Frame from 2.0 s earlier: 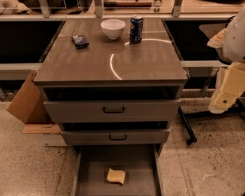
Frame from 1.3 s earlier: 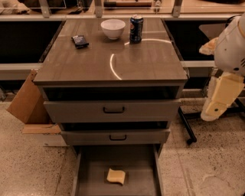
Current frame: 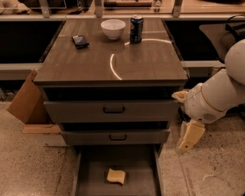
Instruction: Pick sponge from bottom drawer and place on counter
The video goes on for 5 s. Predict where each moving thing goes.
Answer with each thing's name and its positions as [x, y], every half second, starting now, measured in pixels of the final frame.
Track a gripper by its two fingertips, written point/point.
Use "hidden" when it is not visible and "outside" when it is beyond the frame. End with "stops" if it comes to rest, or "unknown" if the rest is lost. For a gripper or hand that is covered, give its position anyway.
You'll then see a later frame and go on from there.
robot gripper with yellow fingers: [172, 95]/[179, 152] [168, 98]/[175, 154] [159, 110]/[165, 163] [151, 121]/[157, 172] [144, 130]/[152, 178] [140, 135]/[147, 180] [137, 140]/[142, 182] [132, 145]/[138, 185] [131, 147]/[135, 186] [127, 152]/[130, 189] [120, 161]/[121, 194]

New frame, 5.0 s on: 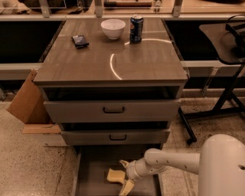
robot gripper with yellow fingers: [120, 161]/[121, 194] [120, 162]/[121, 194] [121, 162]/[121, 194] [121, 163]/[121, 194] [121, 163]/[120, 194] [120, 164]/[118, 192] [119, 165]/[117, 189] [116, 168]/[115, 187] [113, 171]/[113, 185] [111, 173]/[112, 184] [113, 172]/[114, 183]

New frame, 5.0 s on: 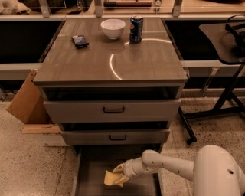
yellow sponge: [114, 179] [114, 178] [113, 173] [115, 173] [116, 171] [118, 165] [119, 159] [121, 152] [120, 147] [119, 138] [115, 121]
robot gripper with yellow fingers: [113, 172]/[114, 183] [112, 171]/[113, 183] [111, 167]/[113, 178] [113, 166]/[115, 178] [114, 165]/[117, 177] [115, 158]/[119, 171] [117, 151]/[121, 164] [119, 144]/[123, 157] [119, 139]/[123, 151] [117, 129]/[122, 142] [113, 112]/[118, 126]

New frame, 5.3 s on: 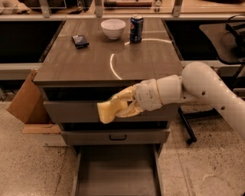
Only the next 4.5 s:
yellow sponge: [112, 110] [111, 100] [109, 91] [108, 80] [107, 68] [110, 55] [113, 50] [115, 47] [117, 42] [119, 39]
robot gripper with yellow fingers: [111, 101]/[116, 114] [109, 90]/[115, 105] [108, 80]/[114, 95] [107, 70]/[113, 85] [105, 59]/[112, 73] [108, 46]/[114, 62] [111, 41]/[115, 57] [114, 39]/[117, 55] [115, 35]/[118, 50] [117, 32]/[119, 46]

